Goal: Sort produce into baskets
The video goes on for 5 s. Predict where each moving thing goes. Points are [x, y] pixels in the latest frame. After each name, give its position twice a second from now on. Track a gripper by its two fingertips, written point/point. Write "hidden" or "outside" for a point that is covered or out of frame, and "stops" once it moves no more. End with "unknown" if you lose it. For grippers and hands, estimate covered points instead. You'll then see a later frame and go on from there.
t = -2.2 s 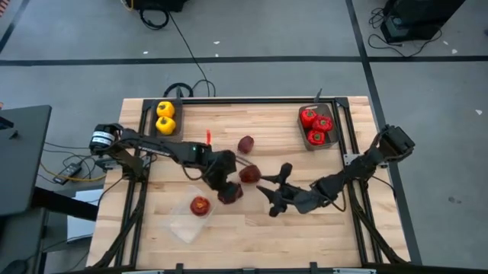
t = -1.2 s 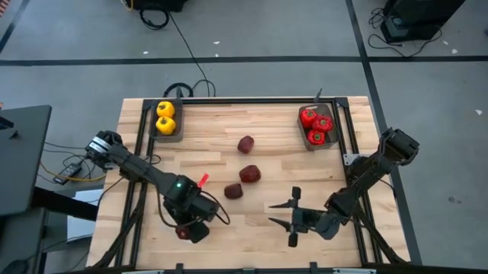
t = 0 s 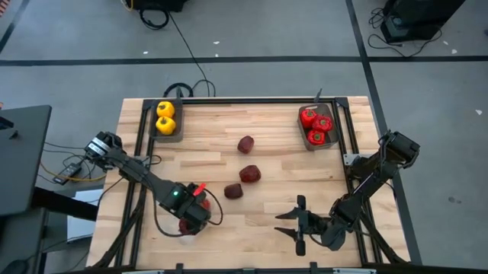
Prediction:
robot's left gripper: [182, 203]/[195, 220] [216, 181]/[225, 201] [237, 180]/[240, 200] [234, 178]/[238, 197] [228, 177]/[232, 195] [232, 179]/[236, 193] [227, 180]/[231, 194] [187, 185]/[193, 199] [178, 198]/[187, 215] [178, 198]/[189, 216] [206, 184]/[214, 203]
robot's right gripper: [275, 229]/[276, 218] [275, 223]/[277, 212] [277, 225]/[278, 214] [277, 226]/[279, 210] [272, 218]/[276, 203] [272, 217]/[275, 204] [273, 215]/[276, 204] [272, 208]/[276, 198] [270, 204]/[275, 194] [268, 196]/[273, 186] [262, 195]/[266, 184]

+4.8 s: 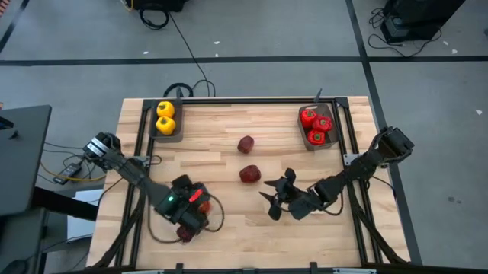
dull red apple: [246, 145] [246, 145] [246, 145] [246, 145] [246, 145] [246, 145] [246, 145] [245, 144] [243, 143] [236, 146] hidden
large dark red apple: [250, 174] [250, 174] [248, 173] [246, 172] [240, 173] stops
robot's left gripper: [196, 190]/[204, 209] [231, 177]/[236, 197] [249, 161]/[254, 180] [253, 162]/[256, 178] [253, 163]/[255, 174] [248, 134]/[251, 148] [243, 126]/[254, 138] [242, 134]/[253, 145] [242, 136]/[251, 146] [238, 139]/[243, 150] [220, 157]/[227, 170]
robot's right gripper: [260, 193]/[264, 183] [271, 191]/[276, 182] [279, 185]/[286, 177] stops

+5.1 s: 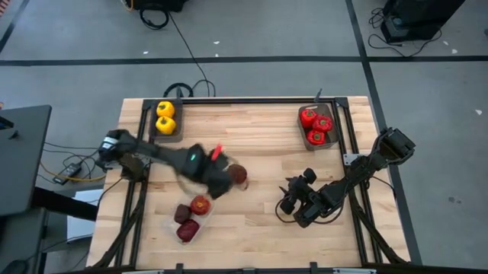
robot's left gripper: [210, 162]/[218, 175] [186, 201]/[195, 213] [189, 216]/[199, 231] [193, 214]/[205, 231] [204, 192]/[210, 213] [235, 168]/[230, 187] [243, 165]/[235, 183] [242, 166]/[235, 183] [235, 165]/[234, 181] [190, 182]/[196, 200] [179, 211]/[185, 230]
robot's right gripper: [280, 187]/[286, 179] [275, 184]/[281, 176] [267, 188]/[273, 179] [264, 194]/[269, 185] [265, 196]/[269, 187] [266, 202]/[270, 193] [270, 208]/[274, 198] [270, 208]/[274, 199] [270, 206]/[273, 197] [268, 200]/[273, 190] [260, 200]/[264, 192]

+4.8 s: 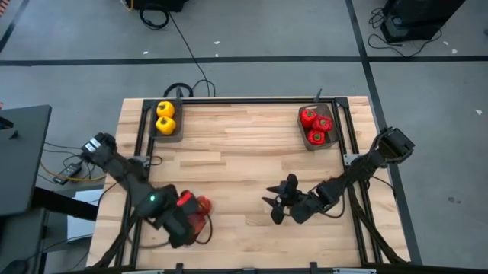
dark purple-red apple: [188, 234] hidden hidden hidden [188, 233] hidden [188, 233] [187, 232] [183, 232] [178, 232] [175, 231]
small dark maroon fruit: hidden hidden hidden hidden hidden hidden [183, 215] [183, 213] [177, 213] [168, 215] [164, 216]
dull red apple: [194, 223] [195, 223] [196, 223] [194, 222] [193, 220] hidden [193, 220] [192, 219] [187, 218] [178, 217] [175, 217]
large dark red apple: hidden hidden hidden hidden hidden hidden [171, 222] [170, 222] [166, 224] [158, 228] [156, 229]
round bright red apple: [201, 205] [202, 205] [203, 205] [202, 204] [201, 204] hidden hidden [199, 203] [192, 202] [181, 201] [177, 200]
clear plastic basket: [191, 218] [192, 218] [193, 218] [192, 217] [191, 216] hidden [191, 216] [190, 216] [185, 215] [176, 215] [172, 215]
robot's left gripper: [179, 208]/[185, 227] [174, 219]/[181, 239] [173, 220]/[180, 240] [165, 209]/[173, 230] [167, 205]/[179, 224] [199, 197]/[209, 217] [233, 193]/[237, 213] [227, 195]/[228, 213] [196, 180]/[200, 197] [190, 183]/[196, 199] [219, 174]/[224, 191]
robot's right gripper: [263, 198]/[268, 189] [253, 207]/[256, 198] [233, 219]/[233, 209] [226, 212]/[228, 202] [211, 208]/[212, 197] [217, 203]/[220, 193] [248, 196]/[250, 188] [268, 192]/[272, 186] [268, 193]/[272, 186] [268, 193]/[272, 186] [271, 187]/[275, 181]

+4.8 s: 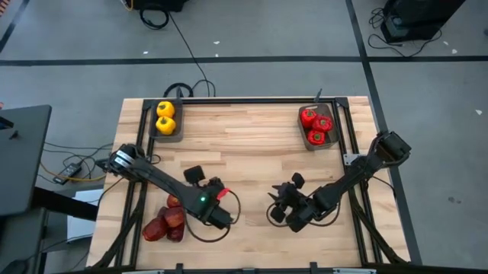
robot's left gripper: [199, 178]/[205, 195] [249, 169]/[252, 182] [268, 156]/[269, 164] [237, 150]/[238, 158] [207, 145]/[208, 152] [202, 148]/[203, 156] [201, 146]/[202, 153] [199, 150]/[200, 157] [197, 152]/[198, 160] [192, 151]/[193, 158] [192, 149]/[193, 156]
robot's right gripper: [269, 194]/[273, 187] [280, 174]/[282, 171] [298, 158]/[299, 158] [302, 162]/[302, 162] [308, 162]/[308, 161] [316, 155]/[316, 155] [316, 153]/[316, 152] [309, 152]/[309, 152] [307, 153]/[307, 153] [306, 158]/[306, 158] [304, 156]/[304, 156]

